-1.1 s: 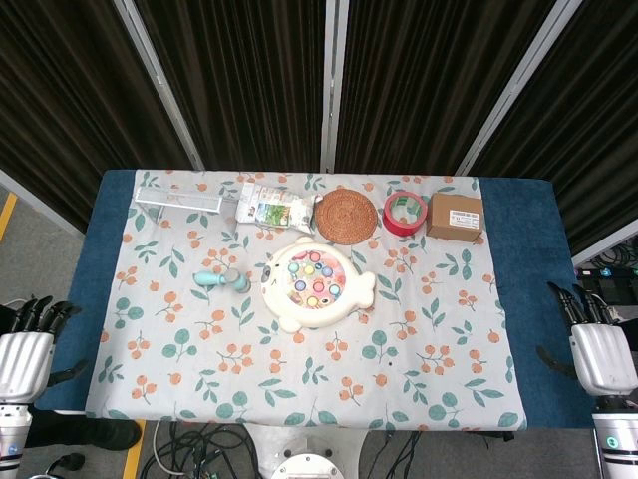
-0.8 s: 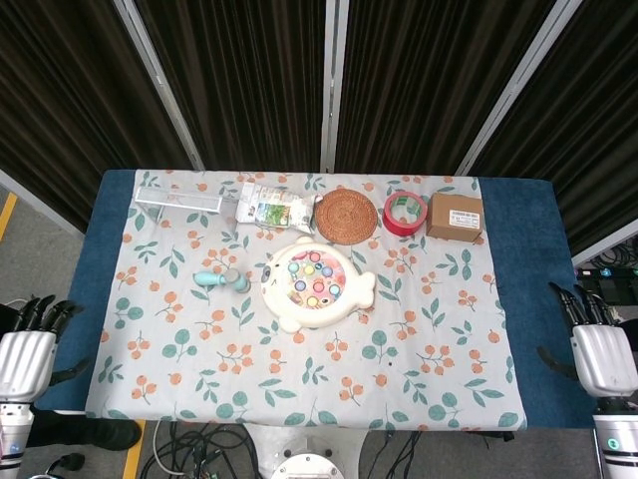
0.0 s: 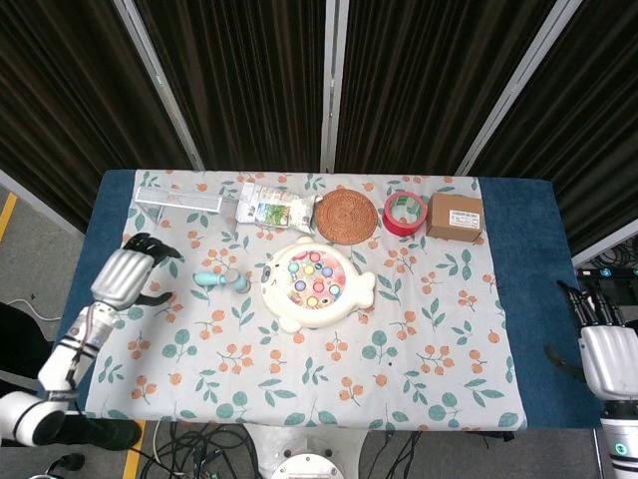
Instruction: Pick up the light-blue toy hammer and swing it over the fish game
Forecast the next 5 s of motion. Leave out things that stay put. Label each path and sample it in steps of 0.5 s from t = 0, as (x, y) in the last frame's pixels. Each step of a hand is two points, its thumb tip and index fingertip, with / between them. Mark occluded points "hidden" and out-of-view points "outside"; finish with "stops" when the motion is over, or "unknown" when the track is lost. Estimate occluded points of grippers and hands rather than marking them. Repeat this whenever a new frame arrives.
light-blue toy hammer: (224, 279) (224, 279) (224, 279) (224, 279) (225, 279) (222, 270) (229, 269) (255, 271) (279, 265) (284, 259) (283, 257)
left robot hand: (171, 294)/(181, 256) (210, 291)/(216, 261) (227, 288)/(232, 266) (231, 288)/(234, 267) (233, 288)/(235, 267) (229, 280)/(232, 260) (236, 277)/(240, 258) (259, 278)/(267, 259) (282, 272)/(292, 253) (286, 265)/(297, 246) (285, 263)/(296, 243)
right robot hand: (545, 346)/(557, 280) (544, 340)/(556, 275) (545, 339)/(558, 274) (545, 340)/(557, 275) (544, 340)/(557, 276) (544, 341)/(558, 276) (546, 343)/(561, 278) (550, 346)/(566, 281) (555, 347)/(572, 283) (559, 348)/(578, 284) (562, 348)/(581, 286)

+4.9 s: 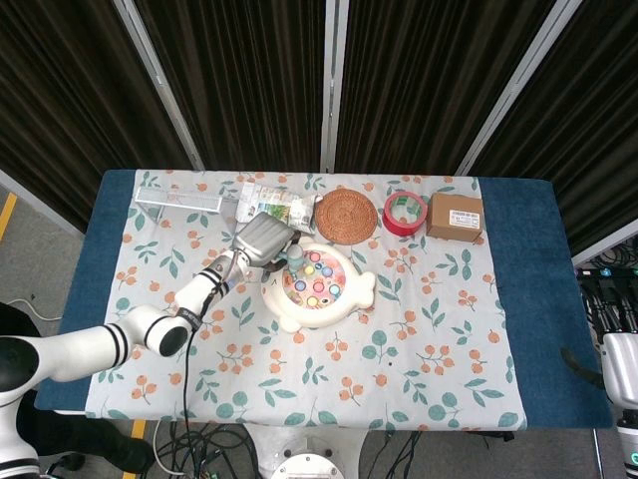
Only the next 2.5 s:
light-blue toy hammer: (283, 256) (282, 257) (240, 260) (225, 277) stops
left robot hand: (285, 262)/(296, 242) (284, 264)/(294, 245) (246, 267)/(250, 249) (230, 284)/(235, 266) (225, 290)/(233, 270) (223, 295)/(234, 269)

